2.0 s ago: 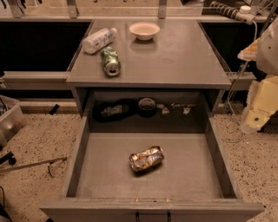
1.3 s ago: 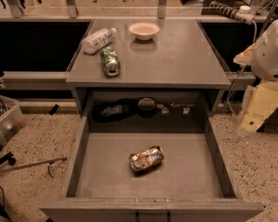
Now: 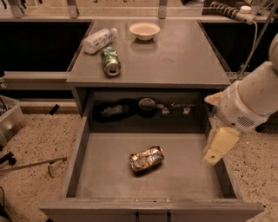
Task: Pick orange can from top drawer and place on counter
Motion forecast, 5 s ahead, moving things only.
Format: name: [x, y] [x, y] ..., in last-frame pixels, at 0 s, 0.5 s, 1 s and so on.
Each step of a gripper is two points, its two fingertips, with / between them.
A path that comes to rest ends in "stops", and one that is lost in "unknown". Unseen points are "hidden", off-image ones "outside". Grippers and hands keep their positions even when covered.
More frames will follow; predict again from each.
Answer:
crumpled orange can: [147, 159] [147, 159] [147, 159] [147, 159] [147, 159] [147, 159] [147, 159] [147, 159] [147, 159] [143, 162] [142, 162]
robot gripper with yellow fingers: [205, 163]/[205, 100] [188, 169]/[191, 107] [185, 164]/[191, 103] [180, 170]/[183, 111] [172, 175]/[175, 120] [167, 181]/[168, 128] [166, 183]/[165, 131] [159, 185]/[157, 135] [151, 189]/[148, 139] [147, 188]/[142, 145] [145, 183]/[141, 148]

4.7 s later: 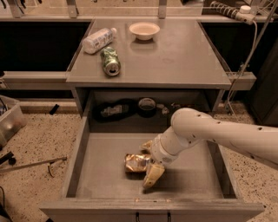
crumpled orange can: [142, 163] [142, 162] [142, 161] [147, 141] [152, 118] [155, 104] [156, 103] [159, 75] [161, 42] [162, 27] [164, 12]
robot gripper with yellow fingers: [145, 187]/[141, 147] [144, 180]/[141, 149] [144, 173]/[141, 150] [149, 155]/[146, 130] [154, 133]/[151, 108] [157, 119]/[154, 93] [157, 118]/[155, 92] [160, 90]/[159, 63] [163, 59]/[162, 30] [164, 43]/[163, 16] [165, 28]/[164, 2]

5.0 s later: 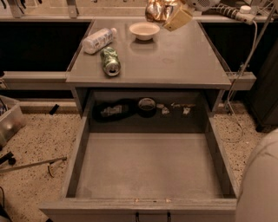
crumpled orange can: [164, 12] [165, 17] [167, 22] [168, 26] [167, 34] [166, 41] [164, 47] [162, 53] [161, 56] [160, 58] [160, 59]
robot gripper with yellow fingers: [165, 28]/[164, 2] [166, 33]/[166, 8] [167, 37]/[167, 13] [168, 41]/[168, 18] [166, 47]/[167, 25] [165, 54]/[166, 33] [164, 59]/[165, 38] [162, 64]/[163, 44] [161, 67]/[162, 47] [160, 69]/[162, 50] [160, 70]/[162, 50]

